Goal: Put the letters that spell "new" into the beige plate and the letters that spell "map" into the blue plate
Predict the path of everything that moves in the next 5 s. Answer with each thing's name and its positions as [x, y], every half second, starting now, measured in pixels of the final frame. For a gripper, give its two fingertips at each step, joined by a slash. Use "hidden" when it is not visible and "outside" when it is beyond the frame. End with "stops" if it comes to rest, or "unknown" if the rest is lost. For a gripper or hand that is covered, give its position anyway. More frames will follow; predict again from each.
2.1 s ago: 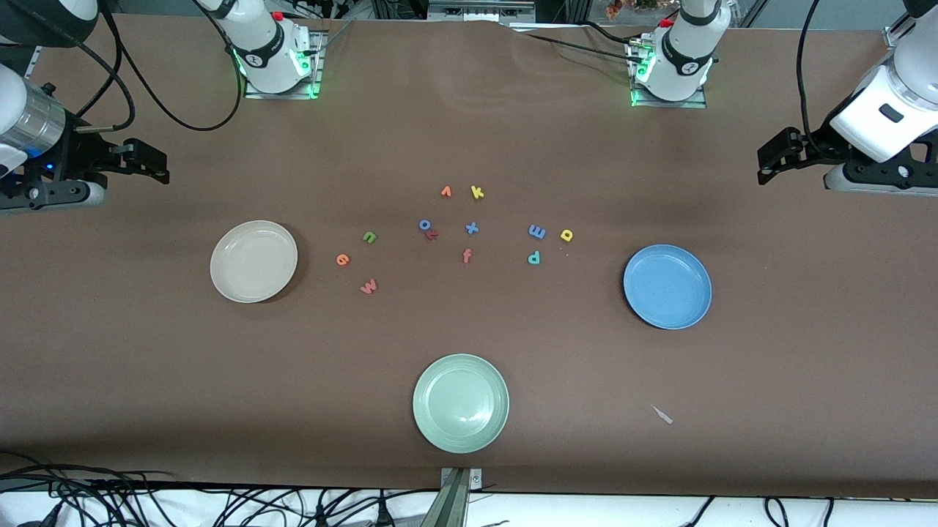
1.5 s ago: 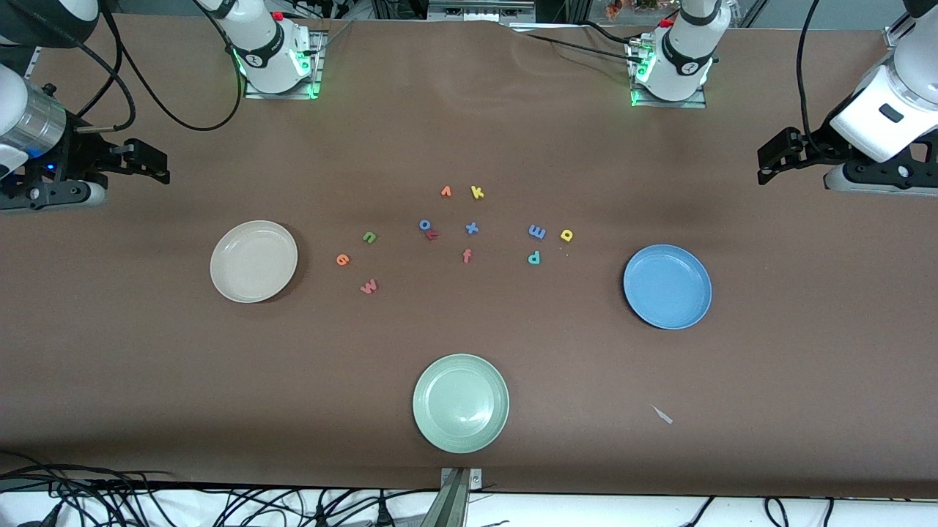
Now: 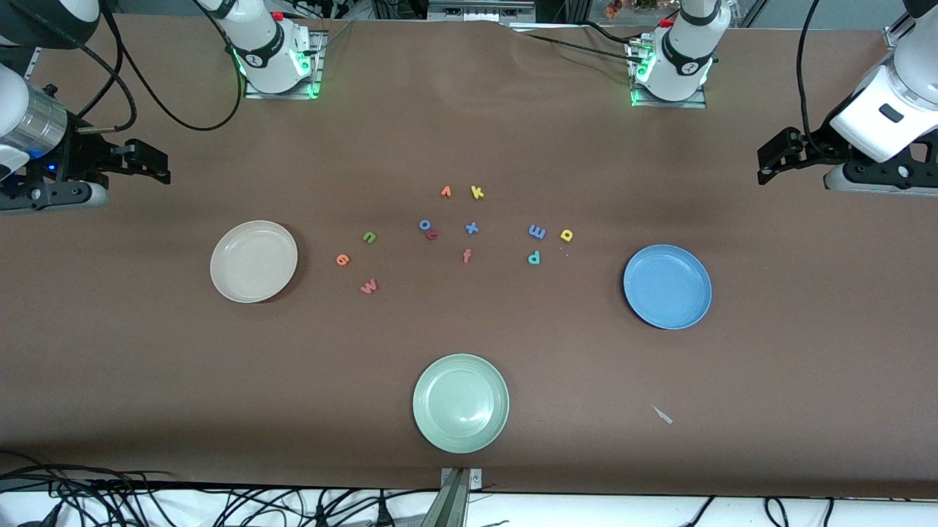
robot's left gripper: [761, 179]/[822, 182] [761, 179]/[822, 182] [761, 179]/[822, 182] [761, 179]/[822, 182] [761, 179]/[822, 182] [762, 178]/[822, 182] [760, 182]/[819, 186] [710, 214]/[764, 217] [660, 237]/[708, 229] [624, 250]/[668, 236] [576, 259]/[614, 238]
robot's right gripper: [110, 183]/[166, 178] [114, 186]/[170, 181] [122, 190]/[178, 184] [138, 201]/[192, 194] [198, 221]/[248, 217] [268, 247]/[311, 249] [315, 253]/[353, 256] [325, 258]/[360, 260] [331, 259]/[362, 261] [338, 261]/[359, 261] [338, 263]/[352, 264]

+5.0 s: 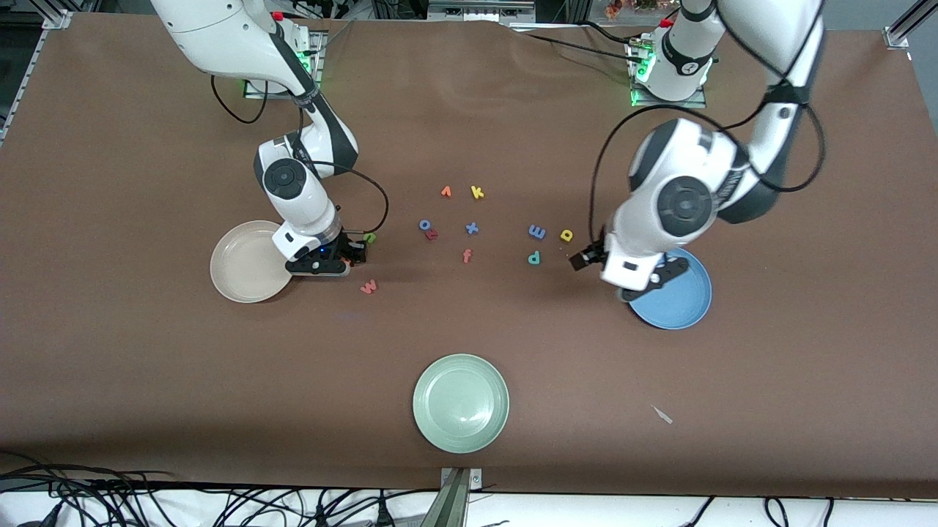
robot's left gripper: [583, 259]/[622, 239] [522, 242]/[555, 222] [533, 241]/[551, 219] [530, 235]/[545, 217] [530, 237]/[543, 220] [527, 235]/[539, 219] [530, 233]/[536, 225] [536, 232]/[542, 224] [587, 252]/[595, 244] [646, 272]/[654, 265] [646, 282]/[658, 272]
robot's right gripper: [339, 263]/[353, 263] [298, 268]/[313, 267] [252, 259]/[268, 256] [280, 260]/[311, 256] [330, 267]/[362, 267] [346, 278]/[378, 280] [349, 281]/[379, 282] [353, 283]/[378, 285] [359, 286]/[375, 286] [347, 284]/[363, 284] [294, 276]/[311, 275]

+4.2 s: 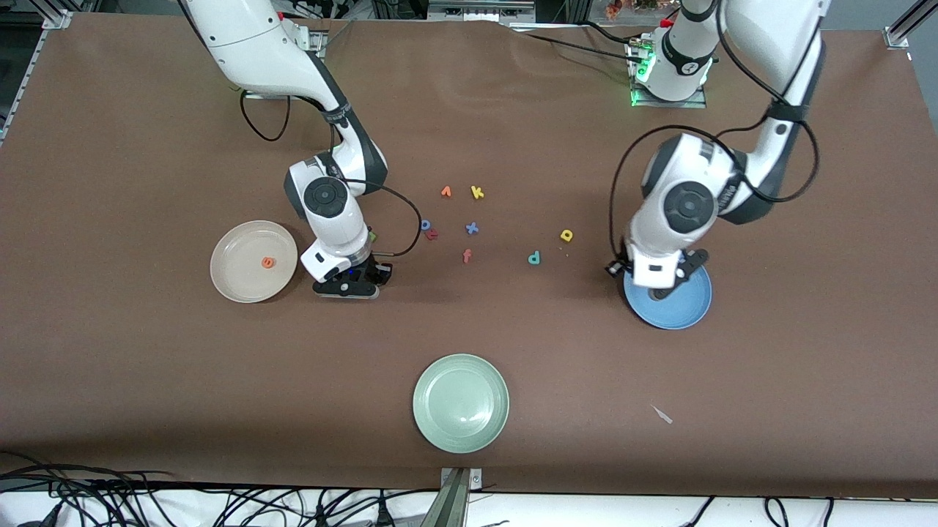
robot's left gripper: [616, 263]/[625, 256] [650, 278]/[659, 271] [640, 287]/[662, 270] [610, 275]/[641, 251] [577, 260]/[601, 235] [558, 242]/[575, 223] [560, 237]/[571, 225] [562, 238]/[569, 230] [578, 238]/[586, 230] [644, 259]/[654, 253] [679, 269]/[689, 264]
robot's right gripper: [360, 286]/[375, 287] [320, 283]/[337, 283] [261, 261]/[278, 259] [227, 230]/[252, 226] [268, 229]/[298, 226] [339, 232]/[367, 233] [354, 234]/[380, 236] [360, 235]/[380, 236] [365, 237]/[375, 238] [300, 240]/[311, 239] [201, 237]/[214, 233]

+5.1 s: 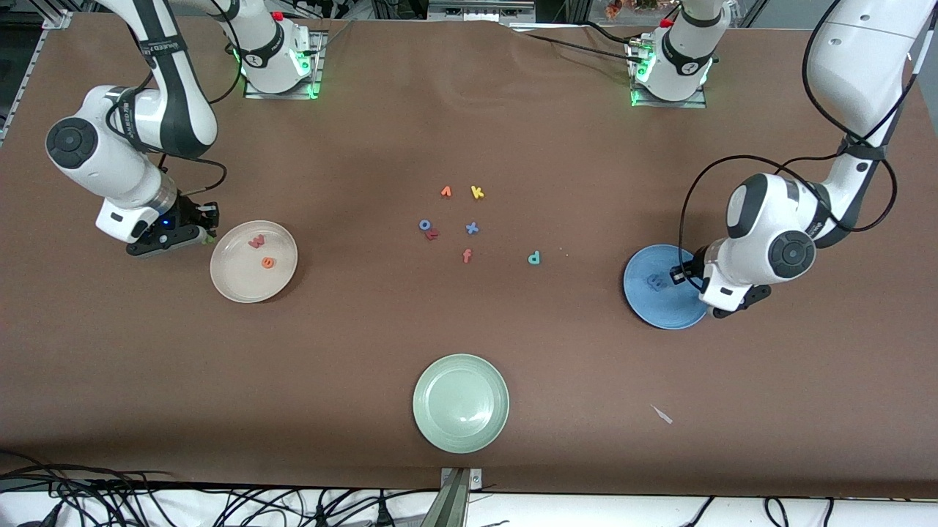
robot's left gripper: [675, 270]/[686, 265] [664, 275]/[686, 265] [626, 273]/[664, 262] [556, 250]/[594, 241] [527, 244]/[565, 249] [519, 240]/[554, 251] [517, 246]/[547, 256] [530, 255]/[546, 260] [534, 258]/[545, 261] [595, 272]/[607, 275] [641, 274]/[653, 277]
robot's right gripper: [200, 237]/[213, 233] [200, 240]/[232, 232] [199, 233]/[240, 226] [154, 203]/[208, 194] [168, 209]/[222, 197] [151, 204]/[205, 193] [139, 199]/[195, 189] [115, 199]/[172, 191] stops

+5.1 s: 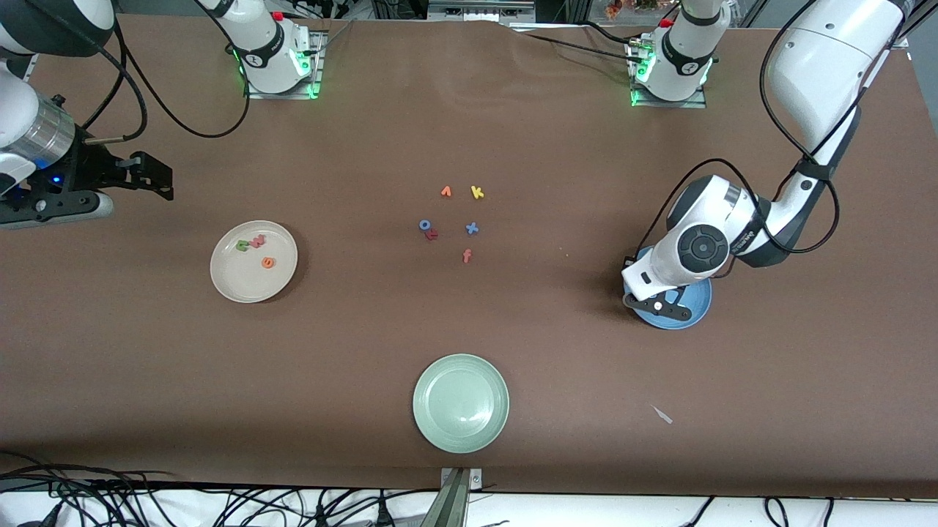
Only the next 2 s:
robot's left gripper: [640, 274]/[652, 277] [638, 278]/[675, 287] [657, 279]/[706, 288] [692, 258]/[748, 259] [720, 212]/[775, 210]

